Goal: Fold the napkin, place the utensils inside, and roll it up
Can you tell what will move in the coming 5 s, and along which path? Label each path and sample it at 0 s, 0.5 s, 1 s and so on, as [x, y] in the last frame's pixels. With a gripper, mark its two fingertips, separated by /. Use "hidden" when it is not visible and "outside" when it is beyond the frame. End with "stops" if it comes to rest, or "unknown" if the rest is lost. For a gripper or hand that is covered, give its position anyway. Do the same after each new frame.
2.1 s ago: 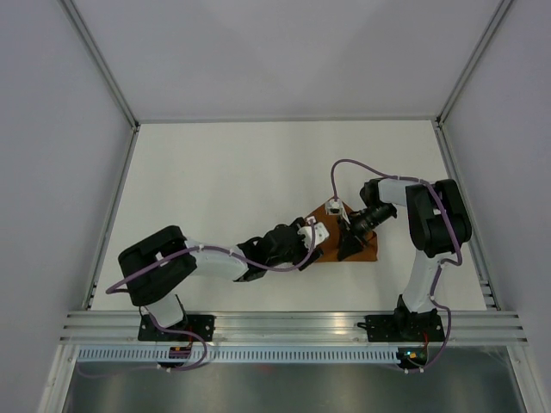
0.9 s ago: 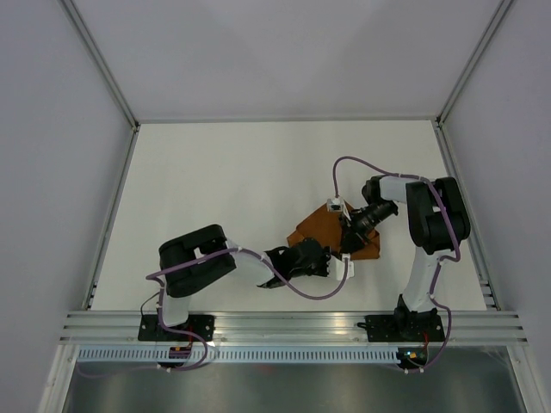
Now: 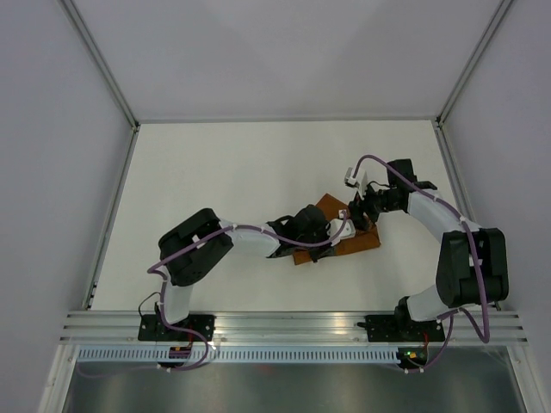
brown cloth napkin: [335, 234] [332, 236] [330, 240] [328, 240] [325, 237] [322, 234] [321, 234] [321, 234] [323, 237] stops
robot's left gripper: [334, 253]/[334, 253] [331, 254]/[331, 254] [329, 260]/[329, 260] [327, 259]/[327, 259] [321, 254]/[324, 256] [305, 229]/[311, 232] [290, 224]/[303, 234] [321, 240]/[328, 262] [322, 240]/[326, 257] [324, 248]/[325, 253] [324, 248]/[325, 253]
robot's right gripper: [345, 224]/[350, 210] [350, 253]/[354, 232] [340, 265]/[341, 243] [333, 263]/[333, 250] [328, 255]/[328, 250] [326, 251]/[326, 246] [326, 248]/[326, 245] [326, 249]/[326, 247] [326, 252]/[326, 250] [327, 252]/[327, 250] [328, 251]/[329, 242]

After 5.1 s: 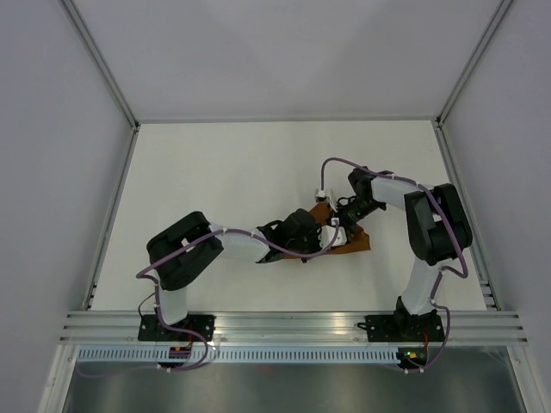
brown cloth napkin: [325, 237] [325, 238] [323, 241] [322, 245] [320, 248] [319, 246] [317, 245] [317, 246] [320, 245] [322, 244] [325, 244]
robot's left gripper: [324, 248]/[325, 253] [324, 252]/[325, 255] [322, 259]/[323, 261] [322, 262]/[322, 263] [321, 262]/[322, 263] [318, 257]/[320, 259] [304, 232]/[309, 235] [277, 218]/[289, 227] [311, 235]/[319, 254] [318, 245]/[321, 263] [323, 254]/[323, 258]
robot's right gripper: [329, 248]/[330, 238] [339, 227]/[344, 213] [336, 262]/[338, 242] [329, 268]/[329, 250] [328, 268]/[328, 255] [325, 262]/[325, 257] [322, 260]/[322, 255] [323, 256]/[323, 252] [325, 257]/[325, 254] stops

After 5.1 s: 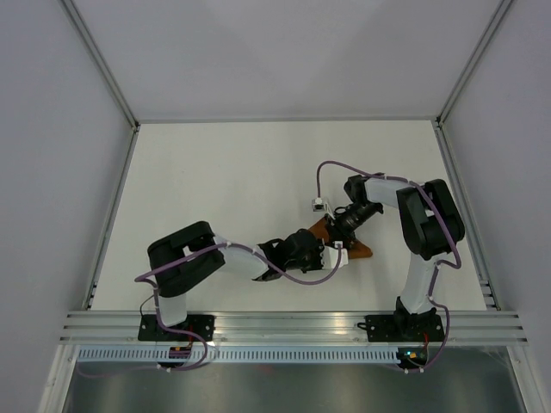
robot's left gripper: [325, 254]/[326, 258] [331, 253]/[332, 256] [334, 252]/[335, 254] [327, 251]/[328, 252] [322, 254]/[324, 255] [318, 254]/[321, 256] [308, 234]/[314, 236] [283, 226]/[292, 232] [304, 224]/[316, 243] [318, 235]/[322, 257] [321, 243]/[322, 252]
robot's right gripper: [329, 258]/[329, 252] [339, 234]/[341, 220] [349, 243]/[354, 224] [340, 260]/[342, 240] [330, 262]/[330, 243] [328, 254]/[328, 247] [326, 253]/[326, 247] stops

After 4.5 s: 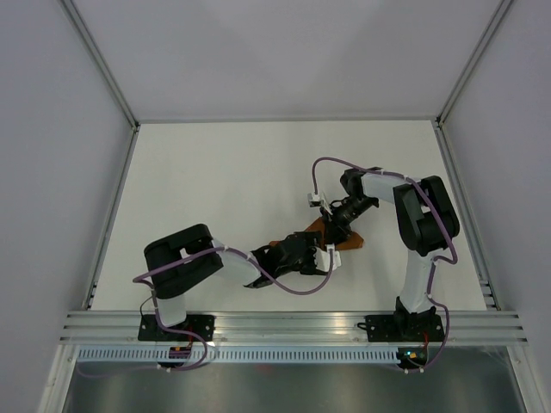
brown cloth napkin: [317, 240] [318, 241] [318, 242] [319, 243] [320, 245] [320, 249] [320, 252] [320, 252] [318, 250] [318, 248] [318, 245]
robot's left gripper: [318, 235]/[322, 257] [321, 243]/[322, 252] [322, 247]/[323, 252] [322, 248]/[323, 252] [324, 250]/[325, 253] [325, 257]/[326, 259] [325, 258]/[326, 260] [325, 258]/[326, 260] [318, 254]/[320, 257] [300, 237]/[305, 242] [292, 220]/[304, 236]
robot's right gripper: [325, 248]/[324, 245] [325, 250]/[324, 247] [327, 252]/[326, 244] [334, 235]/[335, 222] [346, 237]/[350, 220] [336, 256]/[338, 236] [331, 260]/[332, 240] [330, 261]/[330, 251] [329, 258]/[329, 252] [330, 251]/[330, 248] [329, 250]/[329, 247]

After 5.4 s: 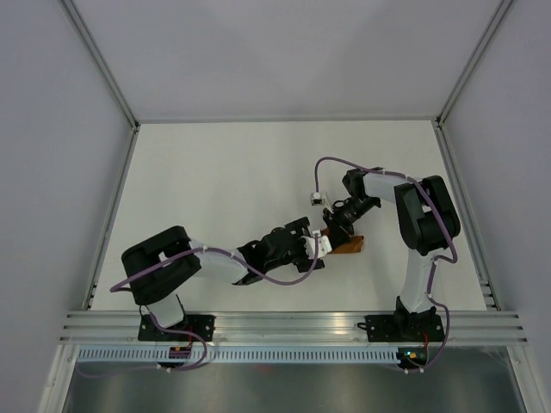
robot's left gripper: [311, 226]/[321, 253] [318, 234]/[321, 252] [319, 242]/[320, 249] [321, 245]/[322, 251] [320, 244]/[321, 248] [320, 243]/[321, 246] [321, 247]/[322, 249] [319, 246]/[322, 252] [299, 225]/[305, 232] [282, 205]/[292, 211] [290, 235]/[303, 240]
robot's right gripper: [328, 249]/[328, 247] [328, 249]/[328, 247] [328, 249]/[328, 247] [331, 241]/[333, 231] [344, 216]/[351, 203] [339, 250]/[344, 231] [331, 257]/[333, 236] [329, 249]/[330, 243] [329, 248]/[329, 242] [325, 243]/[326, 238] [322, 242]/[323, 238]

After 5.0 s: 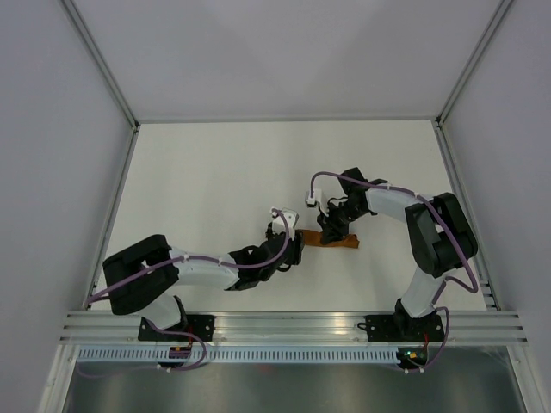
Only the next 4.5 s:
brown cloth napkin: [313, 237] [312, 237] [311, 237] [310, 237] [314, 232] [320, 226] [326, 220] [329, 215] [332, 213] [333, 213]
robot's left gripper: [290, 239]/[304, 243] [289, 249]/[305, 249] [289, 245]/[305, 243] [290, 240]/[303, 236] [291, 227]/[303, 222] [301, 211]/[313, 208] [310, 201]/[322, 199] [321, 195]/[332, 193] stops
robot's right gripper: [322, 242]/[322, 238] [321, 243]/[321, 239] [320, 243]/[320, 239] [319, 247]/[321, 238] [324, 245]/[326, 235] [327, 239]/[330, 230] [328, 235]/[333, 227] [331, 229]/[337, 222] [332, 228]/[339, 221] [336, 218]/[343, 210]

